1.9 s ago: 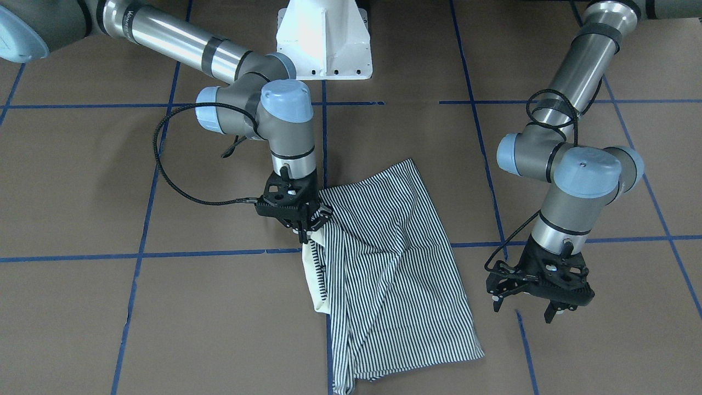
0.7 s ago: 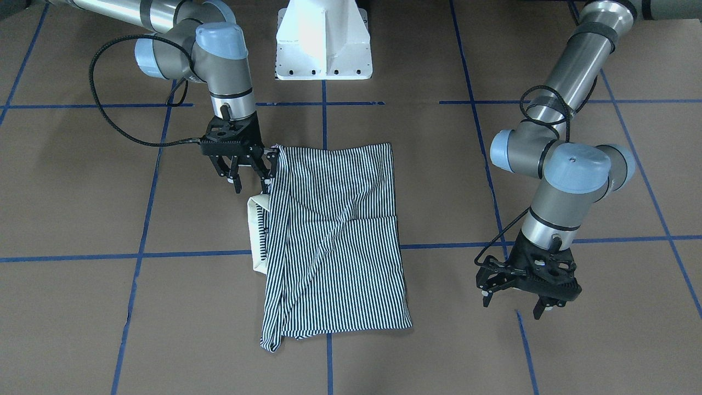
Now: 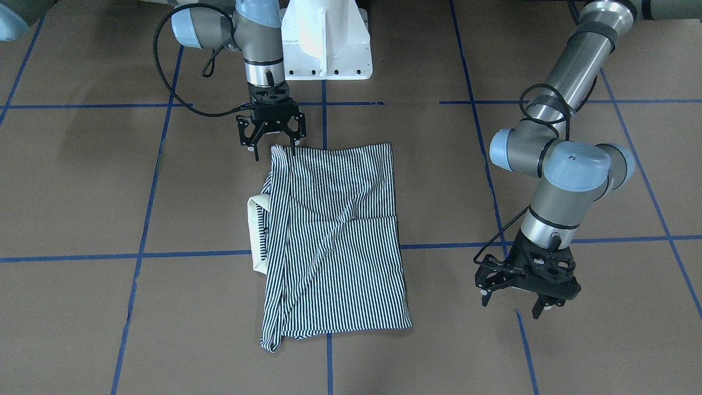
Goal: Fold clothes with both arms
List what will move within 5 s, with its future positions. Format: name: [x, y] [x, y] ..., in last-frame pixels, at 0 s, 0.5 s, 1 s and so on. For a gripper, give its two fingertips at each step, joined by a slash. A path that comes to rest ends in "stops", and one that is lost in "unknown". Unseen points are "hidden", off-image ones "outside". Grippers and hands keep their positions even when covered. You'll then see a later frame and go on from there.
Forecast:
robot's left gripper: [532, 316]/[485, 305] [533, 316]/[486, 305] [533, 316]/[486, 304] [532, 316]/[486, 304] [532, 316]/[485, 304] [532, 316]/[485, 305] [523, 313]/[477, 301] [463, 261]/[422, 252] [412, 177]/[377, 172] [388, 162]/[369, 162] [386, 158]/[368, 158]
robot's right gripper: [293, 154]/[258, 159] [292, 149]/[266, 155] [290, 149]/[271, 153] [278, 157]/[278, 157] [257, 156]/[256, 156] [251, 147]/[246, 148] [270, 139]/[235, 144] [271, 143]/[233, 150] stops

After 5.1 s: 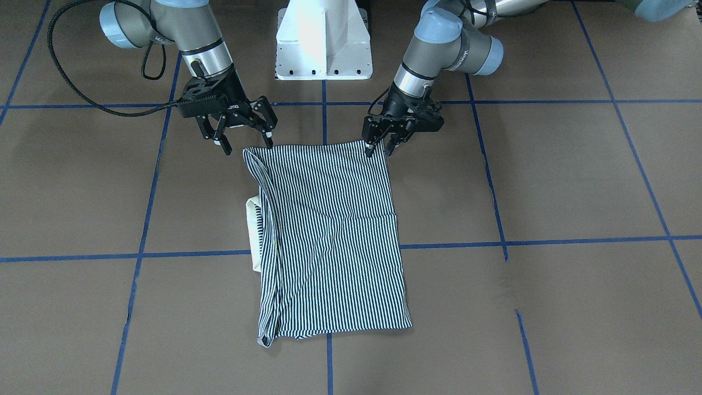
robot's left gripper: [385, 156]/[367, 156] [383, 150]/[365, 150] [385, 147]/[367, 147] [384, 145]/[366, 145] [381, 145]/[367, 145] [374, 145]/[373, 145] [371, 144]/[370, 144] stops
robot's right gripper: [270, 148]/[232, 154] [269, 149]/[231, 155] [268, 150]/[230, 155] [268, 150]/[230, 155] [267, 150]/[229, 155] [268, 151]/[231, 155] [278, 161]/[247, 154] [275, 166]/[240, 166] [269, 164]/[243, 169] [268, 158]/[250, 164] [267, 157]/[253, 161]

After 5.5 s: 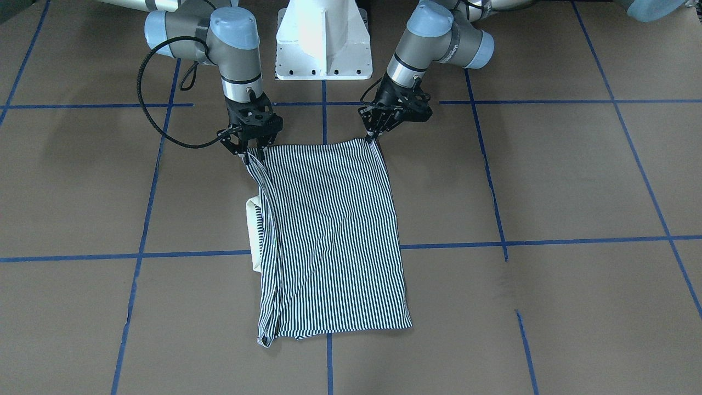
robot's right gripper: [261, 158]/[247, 163] [259, 159]/[251, 161] [258, 158]/[252, 160] [257, 158]/[251, 160] [250, 161]/[250, 161] [236, 160]/[236, 160] [239, 158]/[230, 159] [264, 149]/[230, 151] [277, 163]/[249, 154] [273, 162]/[249, 151] [277, 163]/[255, 151]

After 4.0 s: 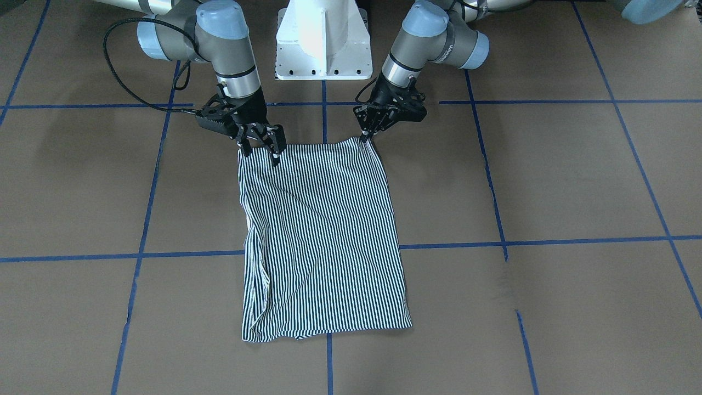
striped shirt with white collar: [321, 240] [321, 240] [321, 240] [321, 240] [321, 240] [321, 240] [321, 235] [321, 228] [319, 215] [317, 199] [315, 193]
robot's left gripper: [364, 142]/[363, 142] [363, 142]/[362, 142] [364, 143]/[363, 143] [364, 143]/[363, 143] [364, 144]/[363, 144] [364, 144]/[363, 144] [364, 143]/[363, 143] [358, 129]/[357, 129] [358, 79]/[357, 79] [363, 85]/[362, 85] [379, 137]/[378, 137]
robot's right gripper: [277, 163]/[249, 154] [273, 162]/[250, 150] [277, 163]/[255, 151] [279, 164]/[258, 152] [277, 163]/[265, 156] [277, 164]/[266, 157] [273, 161]/[273, 160] [276, 147]/[275, 147] [267, 97]/[267, 96] [265, 104]/[264, 104] [270, 144]/[269, 143]

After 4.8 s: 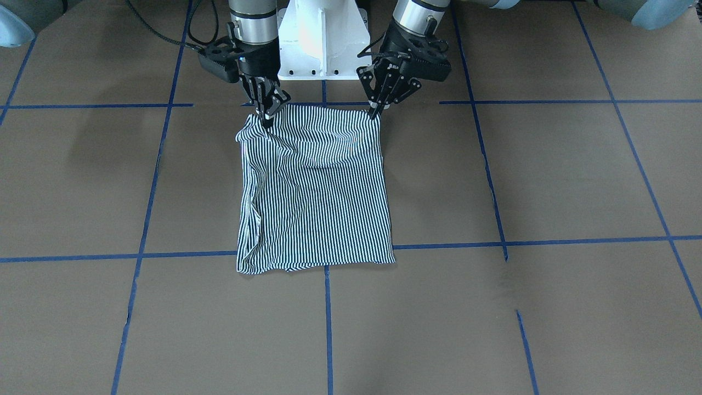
striped shirt with white collar: [315, 189] [316, 203] [317, 216] [318, 228] [319, 231] [319, 233] [318, 236] [316, 242] stops
robot's left gripper: [373, 120]/[372, 120] [384, 180]/[383, 180] [394, 228]/[393, 228] [399, 245]/[397, 245] [412, 241]/[385, 240] [419, 236]/[379, 231] [418, 236]/[378, 231] [418, 236]/[379, 231] [412, 249]/[373, 248] [412, 261]/[372, 263] [447, 272]/[407, 274]
robot's right gripper: [268, 128]/[267, 127] [274, 188]/[273, 187] [283, 249]/[283, 248] [281, 266]/[280, 265] [301, 262]/[276, 249] [323, 241]/[285, 229] [294, 261]/[255, 253] [240, 301]/[197, 291] [251, 285]/[205, 279] [245, 272]/[198, 267] [241, 271]/[195, 266]

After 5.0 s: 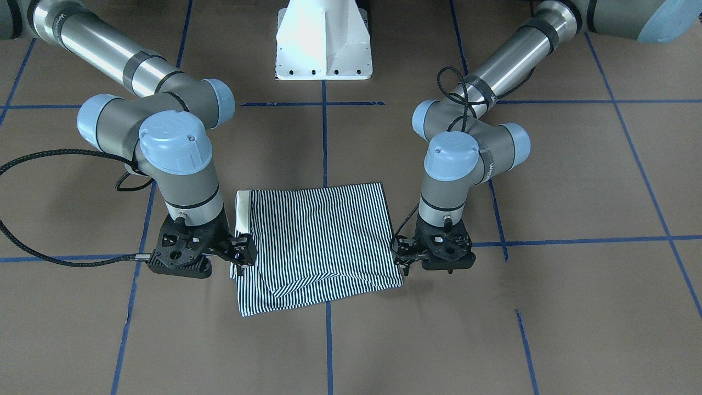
robot's left gripper: [446, 272]/[406, 273] [468, 282]/[426, 282] [489, 253]/[443, 249] [610, 184]/[556, 173] outside/[678, 130] outside outside/[693, 96] outside/[694, 101] stops
robot's right gripper: [241, 271]/[195, 266] [240, 270]/[194, 265] [189, 245]/[138, 244] [39, 191]/outside outside outside stops

